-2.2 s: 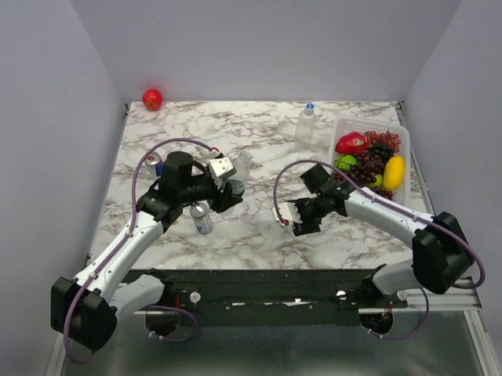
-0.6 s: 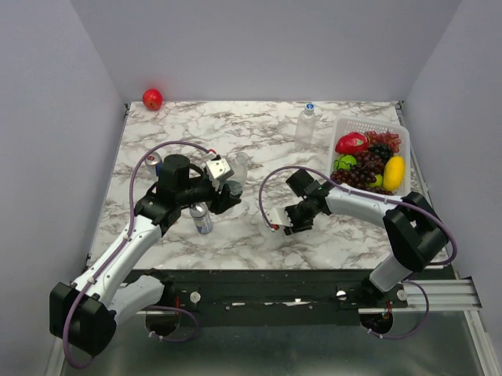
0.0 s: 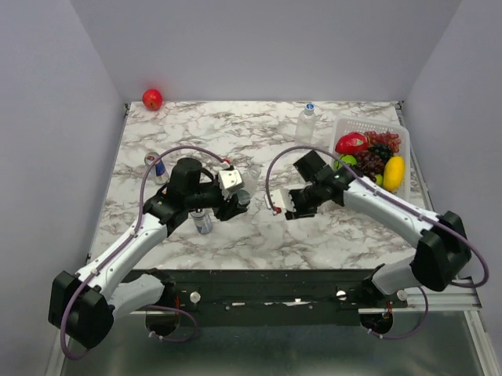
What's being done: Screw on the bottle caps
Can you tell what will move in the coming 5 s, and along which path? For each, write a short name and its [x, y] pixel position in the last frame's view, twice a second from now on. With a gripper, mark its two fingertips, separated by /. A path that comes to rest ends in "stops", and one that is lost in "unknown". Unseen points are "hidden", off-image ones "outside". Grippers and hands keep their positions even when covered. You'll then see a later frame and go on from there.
clear bottle with green label: [247, 186] [267, 204] [265, 205] [264, 205] [262, 203] [258, 196] [257, 185] [264, 192] [265, 202] stops
white and green bottle cap: hidden hidden hidden hidden hidden hidden hidden [280, 181] [282, 195] [283, 202] [282, 201]
robot's left gripper: [242, 194]/[247, 209] [260, 209]/[261, 224] [262, 209]/[262, 224] [261, 209]/[261, 225] [260, 208]/[261, 223] [255, 200]/[259, 215] [248, 190]/[255, 203] [255, 197]/[260, 212] [258, 206]/[259, 221] stops
robot's right gripper: [293, 217]/[290, 209] [293, 189]/[292, 178] [283, 204]/[280, 193] [281, 203]/[278, 192] [279, 201]/[276, 190] [274, 192]/[274, 182] [265, 170]/[269, 165] [256, 158]/[269, 145] [295, 203]/[291, 172] [290, 211]/[280, 188] [287, 210]/[279, 195]

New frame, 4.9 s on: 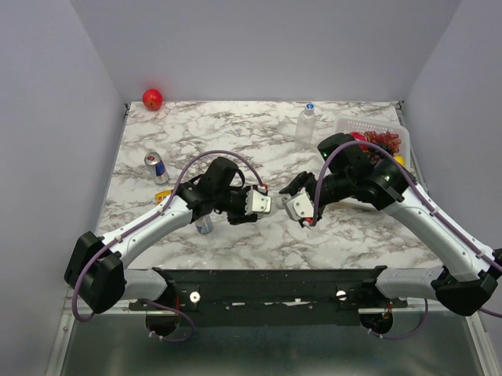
clear bottle with green label: [264, 204] [263, 199] [257, 182] [260, 179] [271, 178] [270, 174] [270, 163] [268, 167] stops
white and green bottle cap: [282, 201] hidden hidden [277, 168] [286, 165] [281, 158] [277, 142] [276, 149] stops
robot's left gripper: [258, 206]/[257, 221] [257, 205]/[257, 220] [244, 186]/[251, 199] [249, 184]/[256, 198] [267, 185]/[271, 200] [267, 184]/[271, 199] [265, 167]/[275, 179] [260, 173]/[267, 186] [266, 182]/[270, 196] stops
robot's right gripper: [289, 211]/[279, 193] [283, 203]/[279, 193] [268, 175]/[272, 169] [279, 154]/[286, 141] [284, 174]/[283, 152] [279, 167]/[278, 158] [273, 139]/[277, 134] [282, 144]/[287, 127] [279, 157]/[278, 138] [276, 159]/[274, 144] [273, 155]/[273, 147]

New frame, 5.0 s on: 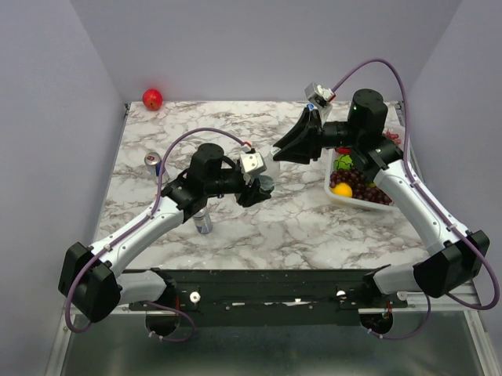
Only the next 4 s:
clear bottle with green label: [269, 171] [268, 165] [273, 149] [296, 146] [303, 150] stops
white and green bottle cap: [275, 150] [274, 145] [279, 124] hidden hidden hidden hidden hidden hidden
robot's left gripper: [267, 182]/[272, 196] [262, 174]/[270, 186] [244, 176]/[259, 200] [236, 183]/[250, 206] [234, 184]/[248, 207] [234, 184]/[248, 207] [234, 184]/[248, 206] [235, 183]/[249, 205] [235, 179]/[249, 202]
robot's right gripper: [273, 155]/[273, 147] [271, 149]/[272, 141] [276, 127]/[279, 120] [293, 123]/[297, 118] [301, 129]/[305, 124] [301, 130]/[305, 125] [302, 131]/[308, 124] [302, 131]/[310, 121] [302, 126]/[317, 112]

